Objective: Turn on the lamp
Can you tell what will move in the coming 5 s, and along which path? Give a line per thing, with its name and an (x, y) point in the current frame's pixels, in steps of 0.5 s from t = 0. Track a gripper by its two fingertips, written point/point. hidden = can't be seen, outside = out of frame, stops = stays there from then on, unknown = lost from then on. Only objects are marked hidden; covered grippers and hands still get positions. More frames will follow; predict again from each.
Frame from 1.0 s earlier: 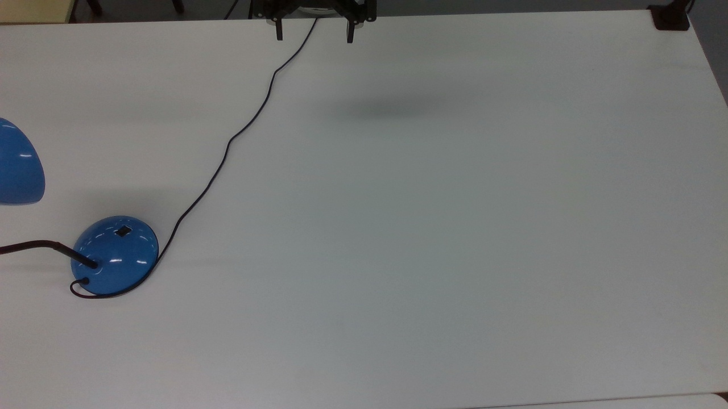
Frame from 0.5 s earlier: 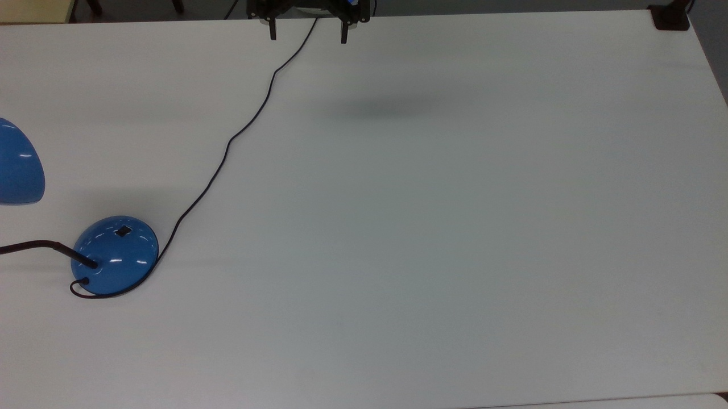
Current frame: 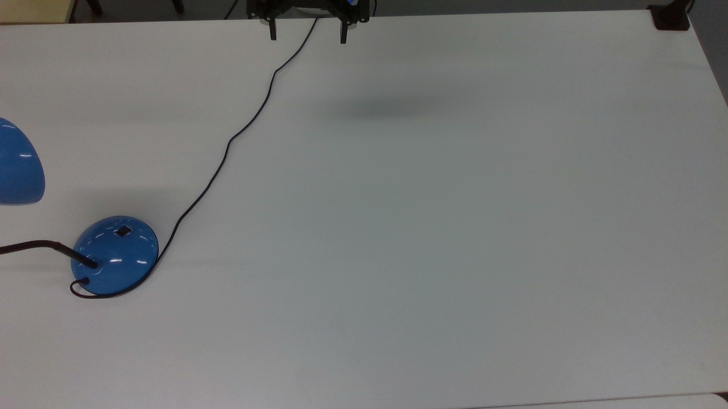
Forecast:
gripper: (277, 35)/(338, 38) (295, 42)/(316, 42) (305, 43)/(305, 43) (284, 49)/(285, 49) (215, 105)/(216, 105) (163, 173)/(164, 174) (125, 215)/(125, 215) (120, 228)/(121, 228) (121, 234)/(121, 234) (118, 238)/(118, 239) (152, 232)/(153, 233)

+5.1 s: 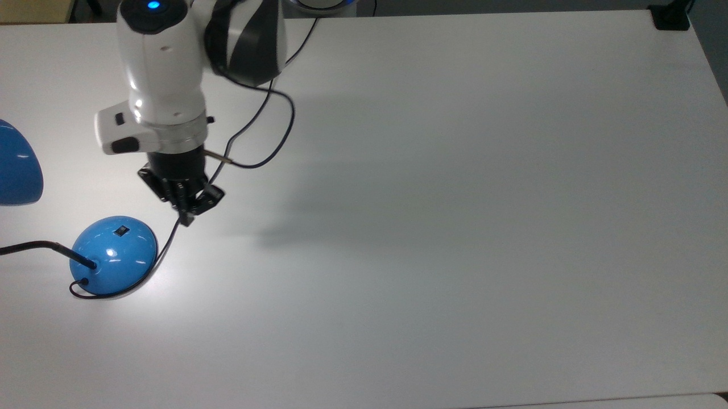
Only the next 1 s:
gripper: (187, 222)/(188, 222) (268, 133)/(270, 134) (285, 59)/(322, 60)

